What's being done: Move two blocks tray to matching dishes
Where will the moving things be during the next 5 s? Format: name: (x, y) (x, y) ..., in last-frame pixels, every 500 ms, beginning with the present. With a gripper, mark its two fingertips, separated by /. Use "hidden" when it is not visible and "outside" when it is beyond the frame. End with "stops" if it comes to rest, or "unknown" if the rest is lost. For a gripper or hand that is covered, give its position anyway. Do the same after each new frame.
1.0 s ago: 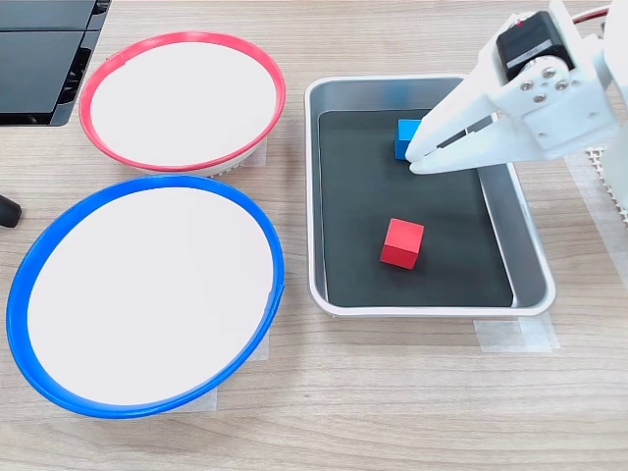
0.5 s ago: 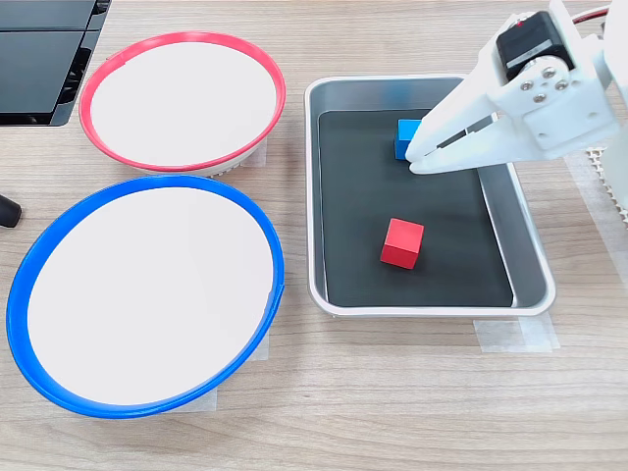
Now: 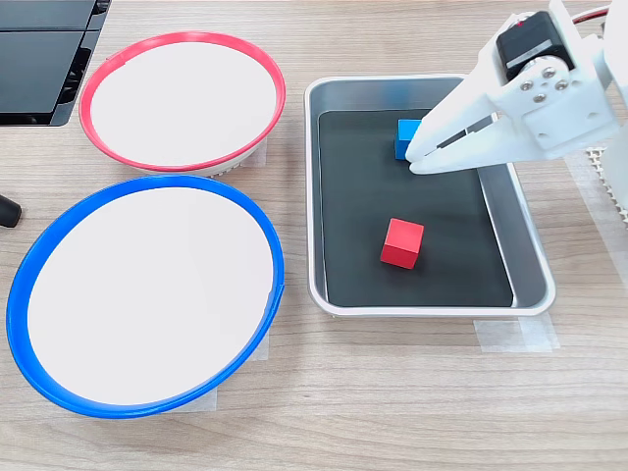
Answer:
red cube: (402, 243) (402, 243) (402, 243) (402, 239) (338, 172) (203, 101) (177, 124) (177, 126) (177, 126) (177, 126) hidden
blue cube: (412, 139) hidden hidden hidden (412, 139) (412, 139) (412, 139) (412, 139) (412, 139) (361, 127) (183, 267)
gripper: (421, 145)/(421, 145) (441, 138)/(440, 138) (395, 198)/(384, 231) (391, 232)/(388, 248) (308, 145)/(300, 158) (192, 65)/(183, 74) (246, 47)/(236, 59) (418, 65)/(416, 77) (402, 117)/(403, 146) (337, 121)/(332, 132) (113, 260)/(91, 253)

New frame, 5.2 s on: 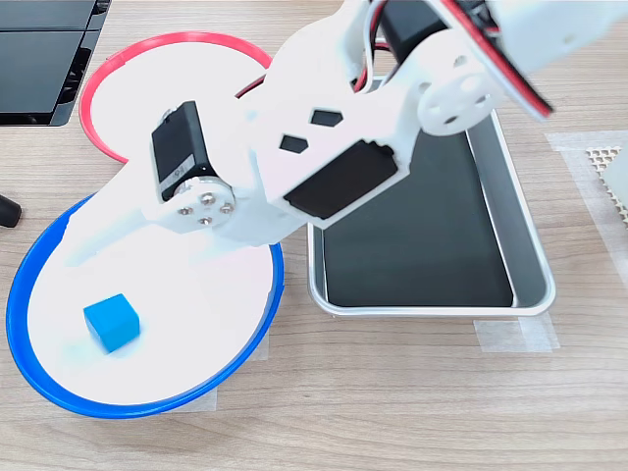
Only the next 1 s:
blue cube: (112, 323) (165, 269) (165, 269)
gripper: (131, 275)/(78, 260) (262, 137)/(260, 135) (379, 117)/(379, 117)

